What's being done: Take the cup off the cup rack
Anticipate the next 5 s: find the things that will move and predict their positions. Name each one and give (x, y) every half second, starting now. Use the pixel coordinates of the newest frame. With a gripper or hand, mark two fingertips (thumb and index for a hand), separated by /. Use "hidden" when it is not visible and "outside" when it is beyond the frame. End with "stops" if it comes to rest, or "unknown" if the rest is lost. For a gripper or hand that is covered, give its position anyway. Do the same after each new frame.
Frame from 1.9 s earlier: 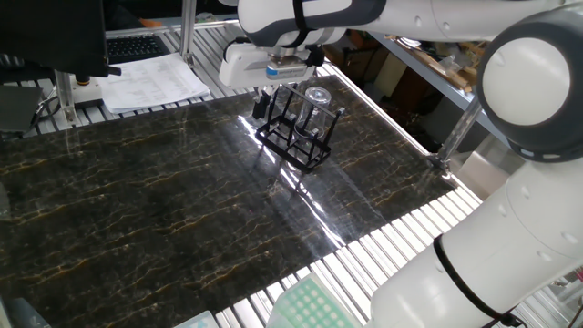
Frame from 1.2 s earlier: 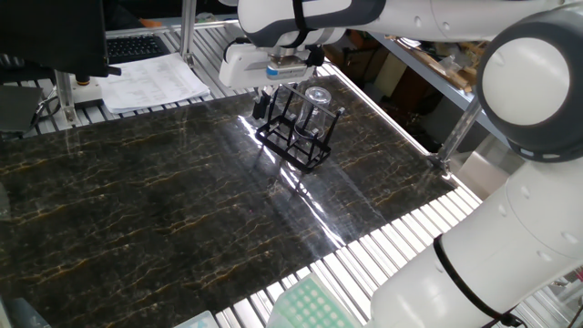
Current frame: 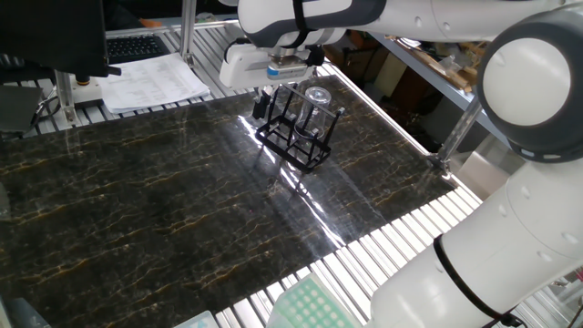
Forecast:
human hand: outside outside (173, 3)/(179, 12) (179, 7)/(181, 21) (179, 8)/(180, 24) outside outside outside outside outside outside

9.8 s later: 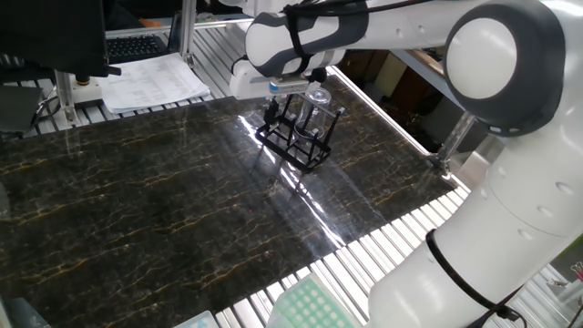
gripper: (268, 121)/(268, 121) (268, 122)/(268, 122) (265, 113)/(265, 113) (273, 102)/(273, 102) (278, 96)/(278, 96) (286, 89)/(286, 89) (293, 87)/(293, 87) stops

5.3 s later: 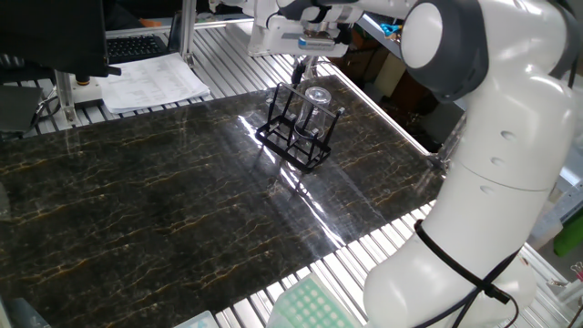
gripper: (295, 83)/(295, 83) (302, 71)/(302, 71) (312, 68)/(312, 68) (312, 74)/(312, 74) (311, 79)/(311, 79) (311, 80)/(311, 80) (310, 79)/(310, 79) (318, 82)/(318, 82) stops

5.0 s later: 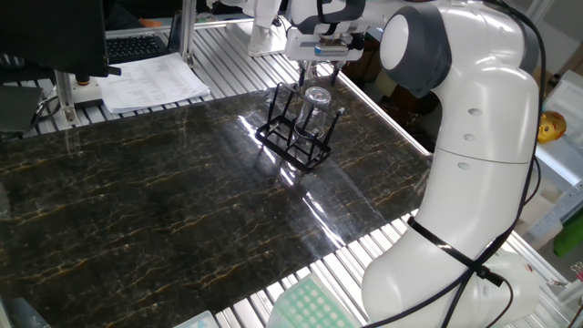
gripper: (316, 84)/(316, 84) (330, 85)/(302, 86) (333, 93)/(306, 93) (329, 93)/(302, 92) (328, 96)/(301, 95) (329, 96)/(301, 96) (332, 94)/(305, 94) (331, 95)/(304, 95) (329, 97)/(302, 97) (329, 102)/(302, 101) (328, 103)/(301, 103)

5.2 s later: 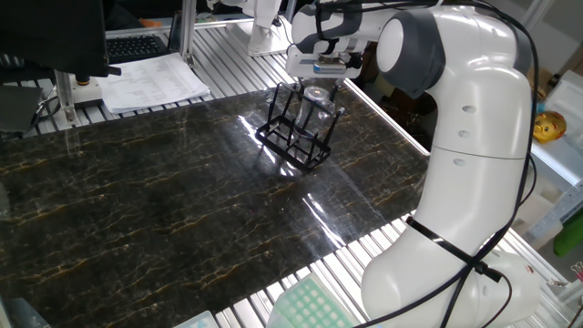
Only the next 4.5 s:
clear glass cup: (312, 112) (312, 111) (312, 111) (312, 111) (313, 111) (313, 111) (313, 111) (316, 103) (319, 94) (322, 88)
gripper: (328, 101)/(301, 101) (329, 101)/(301, 101) (329, 99)/(302, 100) (329, 99)/(302, 100) (329, 99)/(302, 101) (329, 99)/(302, 101) (327, 99)/(305, 100) (330, 92)/(308, 94) (334, 82)/(311, 83) (337, 74)/(314, 76)

